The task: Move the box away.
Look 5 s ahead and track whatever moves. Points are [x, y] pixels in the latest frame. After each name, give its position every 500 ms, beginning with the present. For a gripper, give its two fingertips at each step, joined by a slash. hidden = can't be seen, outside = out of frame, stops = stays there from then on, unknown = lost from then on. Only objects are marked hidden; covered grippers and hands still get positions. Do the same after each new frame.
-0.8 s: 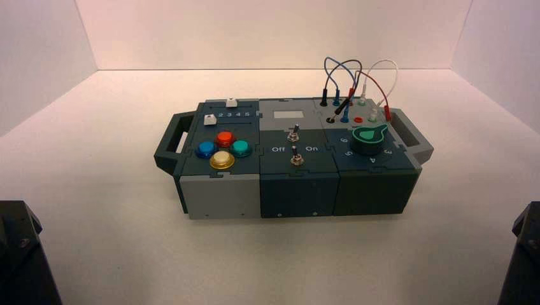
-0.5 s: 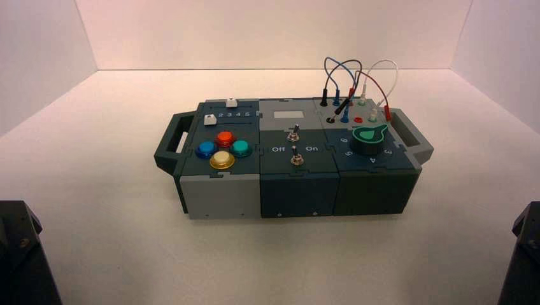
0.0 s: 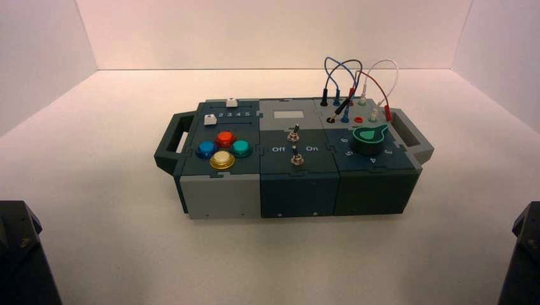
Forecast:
control box with buttons: [295, 154] [295, 154] [295, 154] [295, 154] [295, 154] [295, 154] [295, 154] [294, 153] [292, 144] [290, 131] [289, 120]
robot's left gripper: outside outside [202, 72]/[202, 72] [219, 141]/[219, 141] [226, 171]/[226, 171] [224, 200]/[224, 200] [240, 209]/[240, 209] [249, 204]/[249, 204] [236, 180]/[236, 180] [233, 161]/[233, 161] [232, 153]/[232, 153]
robot's right gripper: outside outside [358, 76]/[358, 76] [370, 147]/[370, 147] [379, 186]/[380, 186] [379, 204]/[379, 204] [367, 203]/[368, 203] [356, 197]/[357, 197] [341, 189]/[341, 189] [338, 156]/[338, 156] [326, 150]/[326, 150]

